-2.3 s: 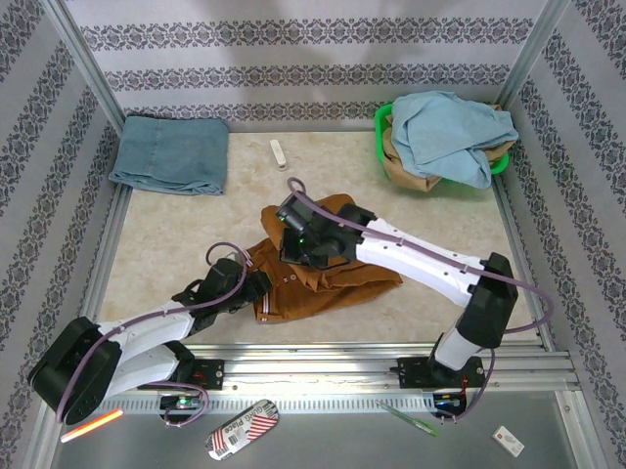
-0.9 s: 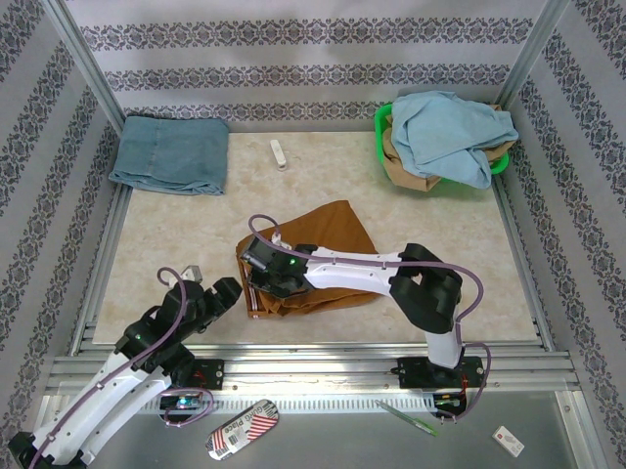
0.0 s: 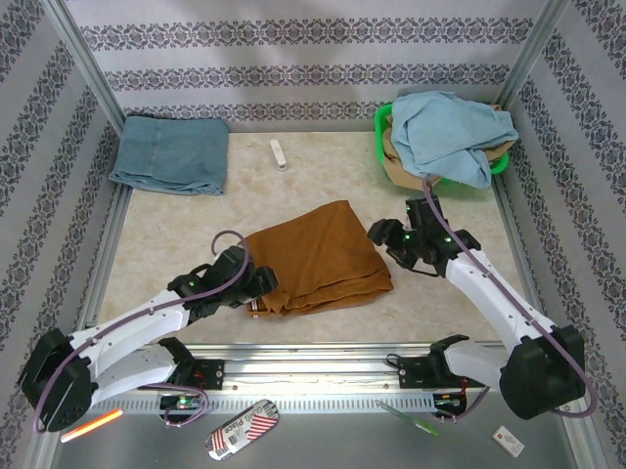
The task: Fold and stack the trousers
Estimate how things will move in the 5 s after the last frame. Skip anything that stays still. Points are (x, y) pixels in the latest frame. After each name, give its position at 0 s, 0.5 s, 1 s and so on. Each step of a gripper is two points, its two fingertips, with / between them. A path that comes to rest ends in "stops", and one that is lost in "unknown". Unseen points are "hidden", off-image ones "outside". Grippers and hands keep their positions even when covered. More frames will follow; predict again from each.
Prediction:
brown trousers: (313, 264) (313, 260) (311, 258) (304, 265) (304, 265) (304, 266) (304, 267) (305, 267) (307, 262) (310, 247) (308, 237)
robot's left gripper: (255, 289)/(273, 281) (272, 281)/(273, 281) (263, 279)/(264, 278) (221, 288)/(248, 280) (276, 262)/(282, 261) (250, 302)/(259, 299) (234, 299)/(255, 293) (223, 259)/(248, 250) (243, 268)/(266, 260) (249, 237)/(269, 228) (228, 212)/(248, 201)
robot's right gripper: (370, 236)/(385, 250) (372, 249)/(388, 261) (372, 248)/(388, 260) (370, 246)/(387, 257) (359, 250)/(359, 250) (364, 265)/(364, 265) (372, 259)/(373, 259) (356, 247)/(364, 252) (345, 263)/(351, 266) (347, 245)/(353, 249) (345, 233)/(352, 239)

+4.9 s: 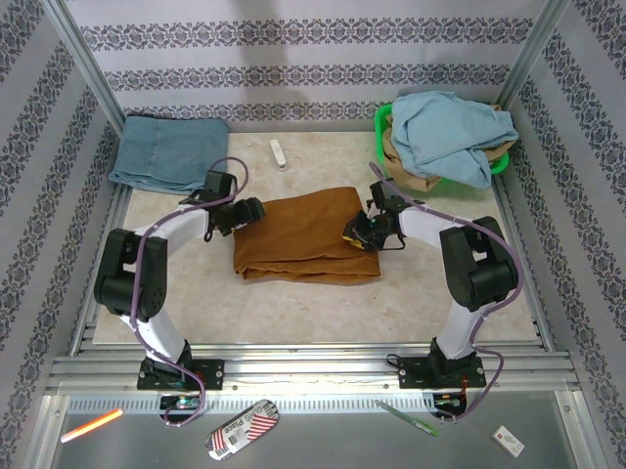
brown trousers: (308, 237) (308, 237) (308, 237) (308, 237) (308, 237) (308, 237) (308, 237) (309, 237) (312, 236) (315, 233) (317, 225)
folded blue jeans: (172, 155) (172, 155) (172, 155) (177, 158) (201, 181) stops
robot's left gripper: (239, 223)/(259, 213) (163, 193)/(176, 176) (157, 195)/(164, 180) (160, 181)/(160, 181) (193, 216)/(198, 206) (194, 216)/(215, 193) (229, 246)/(257, 232) (237, 256)/(263, 246) (252, 261)/(265, 256) (261, 255)/(262, 255) (267, 233)/(268, 233)
robot's right gripper: (345, 236)/(351, 241) (340, 223)/(351, 232) (340, 226)/(353, 236) (343, 230)/(356, 240) (354, 228)/(367, 238) (360, 234)/(379, 246) (358, 230)/(379, 240) (357, 241)/(379, 250) (359, 241)/(378, 250) (365, 243)/(366, 243) (364, 222)/(364, 222)

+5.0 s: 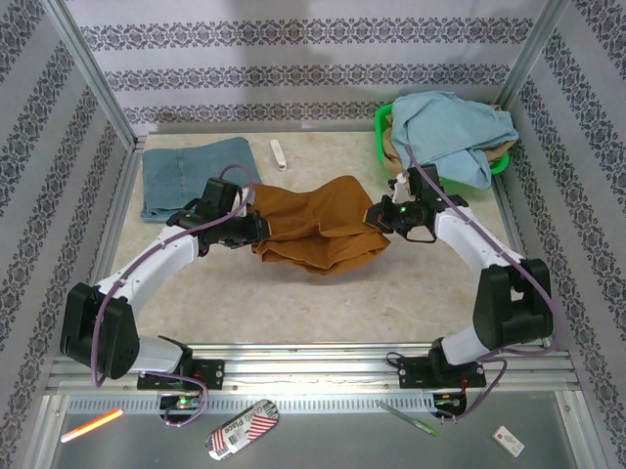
brown trousers: (317, 225) (295, 194) (230, 167) (210, 167) (203, 173) (199, 177) (199, 177) (198, 176) (189, 170) (176, 159) (173, 153)
folded blue jeans: (201, 181) (201, 181) (201, 181) (201, 181) (201, 181) (201, 182) (201, 182) (201, 181) (192, 175) (178, 164) (174, 159)
robot's left gripper: (267, 233)/(268, 232) (246, 202)/(248, 202) (161, 179)/(162, 178) (142, 178)/(144, 177) (143, 191)/(144, 190) (125, 210)/(147, 191) (105, 194)/(129, 171) (243, 216)/(243, 216) (213, 217)/(213, 217) (182, 201)/(182, 201) (183, 193)/(183, 193)
robot's right gripper: (364, 221)/(364, 221) (348, 201)/(349, 202) (272, 162)/(272, 162) (255, 165)/(255, 165) (253, 177)/(257, 179) (260, 182)/(272, 188) (272, 171)/(284, 178) (320, 196)/(333, 202) (347, 194)/(360, 201) (347, 199)/(360, 206) (347, 200)/(360, 207)

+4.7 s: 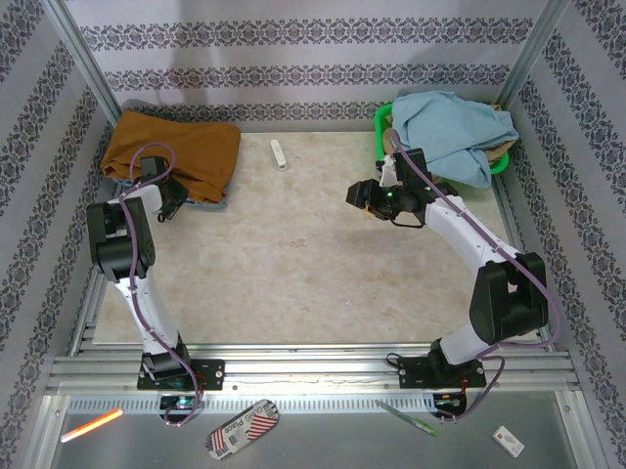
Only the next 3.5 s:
robot's left gripper: (178, 200)/(178, 200) (186, 192)/(186, 192) (167, 206)/(171, 201) (141, 237)/(170, 217) (157, 249)/(189, 237) (172, 232)/(204, 227) (183, 214)/(215, 214) (187, 217)/(219, 219)
robot's right gripper: (347, 199)/(360, 207) (352, 196)/(366, 203) (361, 193)/(377, 200) (349, 197)/(379, 201) (379, 186)/(416, 178) (409, 230)/(444, 230) (410, 210)/(444, 213) (410, 211)/(443, 213)

